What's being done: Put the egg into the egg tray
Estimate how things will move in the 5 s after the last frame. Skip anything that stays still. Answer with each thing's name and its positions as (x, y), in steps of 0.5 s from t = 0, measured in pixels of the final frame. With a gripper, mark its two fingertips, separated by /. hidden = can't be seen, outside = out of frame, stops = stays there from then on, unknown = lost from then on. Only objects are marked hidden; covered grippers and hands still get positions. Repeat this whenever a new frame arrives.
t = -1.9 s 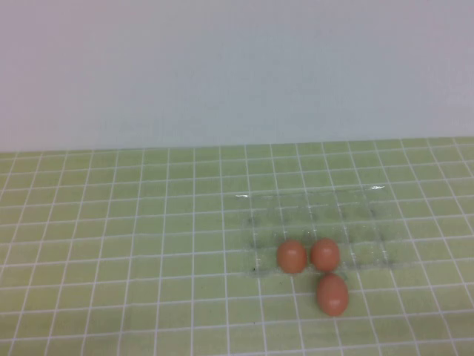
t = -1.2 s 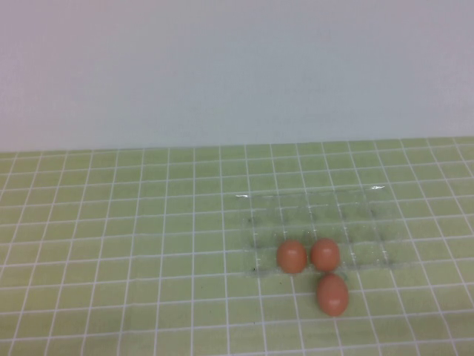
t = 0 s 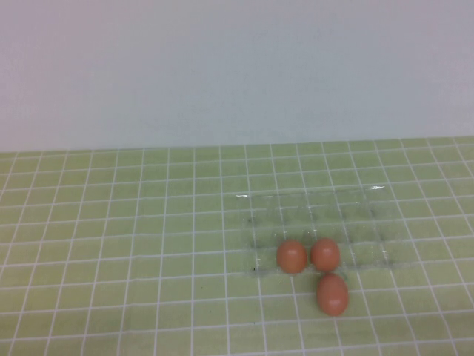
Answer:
robot's right gripper: outside outside outside outside outside outside outside outside (394, 292)/(411, 291) (328, 286)/(363, 284) (323, 285)/(358, 282)

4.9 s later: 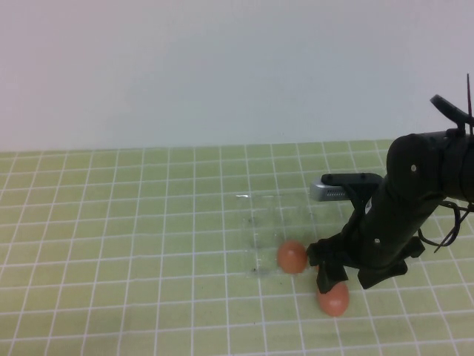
brown egg: (333, 295) (333, 295) (332, 295) (329, 296) (326, 297) (326, 301) (326, 231) (349, 207) (364, 226) (362, 232) (360, 237)
robot's right gripper: (324, 287)/(360, 283) (314, 288)/(349, 285) (307, 295)/(341, 291) (303, 298)/(336, 291) (301, 295)/(333, 287) (307, 295)/(329, 288) (295, 229)/(317, 218) (350, 214)/(375, 208) (349, 224)/(373, 223) (344, 229)/(368, 226) (345, 233)/(368, 230)

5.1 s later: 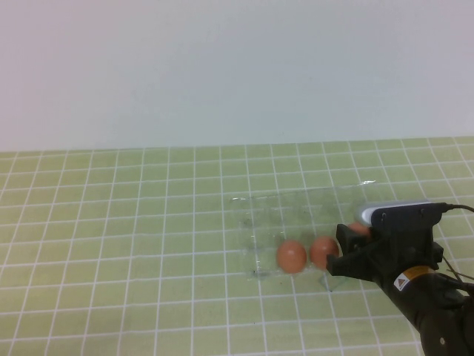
brown egg: (359, 238) (361, 241) (361, 242) (357, 245) (355, 247) stops
robot's right gripper: (345, 233)/(369, 230) (347, 235)/(371, 234) (346, 235)/(372, 234) (343, 236)/(370, 234) (341, 238)/(370, 236) (338, 230)/(367, 227) (339, 163)/(370, 157) (412, 83)/(418, 81) (426, 131)/(426, 131) outside outside

